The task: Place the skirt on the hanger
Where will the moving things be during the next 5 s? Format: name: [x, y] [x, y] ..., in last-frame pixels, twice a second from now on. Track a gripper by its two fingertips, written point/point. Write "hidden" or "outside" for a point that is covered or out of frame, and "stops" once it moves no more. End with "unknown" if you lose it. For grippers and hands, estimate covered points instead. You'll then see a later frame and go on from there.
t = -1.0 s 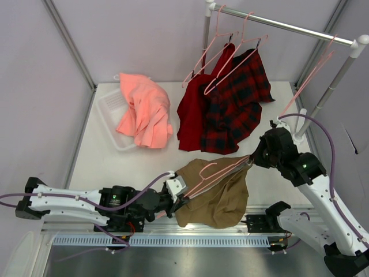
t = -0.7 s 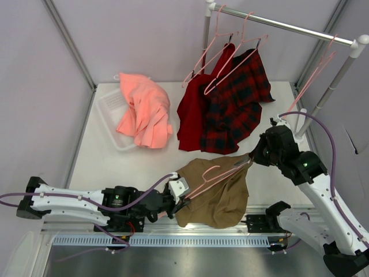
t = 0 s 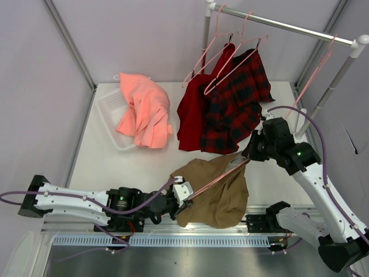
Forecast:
brown skirt: [213, 190] [215, 189] [214, 190] [214, 190] [216, 190] [221, 188] [221, 190] [218, 187] [225, 163] [236, 135] [245, 121]
pink hanger: [210, 184] [210, 179] [210, 177] [209, 175] [211, 175] [215, 173] [218, 170] [212, 147] [233, 110] [251, 76] [261, 61]
robot's left gripper: [193, 202]/[193, 202] [194, 194]/[194, 194] [192, 192]/[192, 192] [189, 189]/[189, 189] [193, 191]/[193, 191] [200, 188]/[200, 188] [200, 186]/[200, 186] [196, 171]/[196, 171] [218, 120]/[218, 120] [242, 83]/[242, 83] [251, 72]/[251, 72]
robot's right gripper: [243, 153]/[243, 153] [240, 155]/[240, 155] [238, 154]/[238, 154] [241, 158]/[241, 158] [241, 154]/[241, 154] [239, 150]/[239, 150] [234, 142]/[248, 146] [254, 112]/[276, 116] [268, 124]/[292, 127] [260, 125]/[283, 125] [265, 126]/[289, 126]

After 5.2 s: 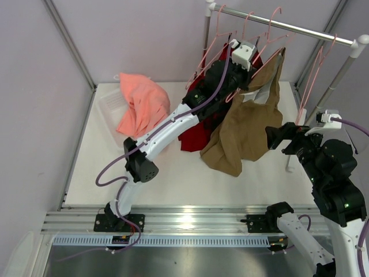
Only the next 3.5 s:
pink hanger: [264, 59] [263, 59] [261, 66] stops
robot's left gripper: [255, 70]/[255, 70] [256, 71]/[256, 71] [254, 72]/[259, 74] [239, 53]/[260, 67] [158, 87]/[182, 92] [108, 153]/[128, 150] [107, 161]/[125, 156] [110, 160]/[130, 155]
robot's right gripper: [268, 126]/[292, 127] [272, 126]/[296, 128] [270, 125]/[294, 128] [270, 123]/[294, 127] [274, 114]/[298, 119] [265, 136]/[285, 139] [256, 144]/[274, 147] [255, 143]/[273, 145]

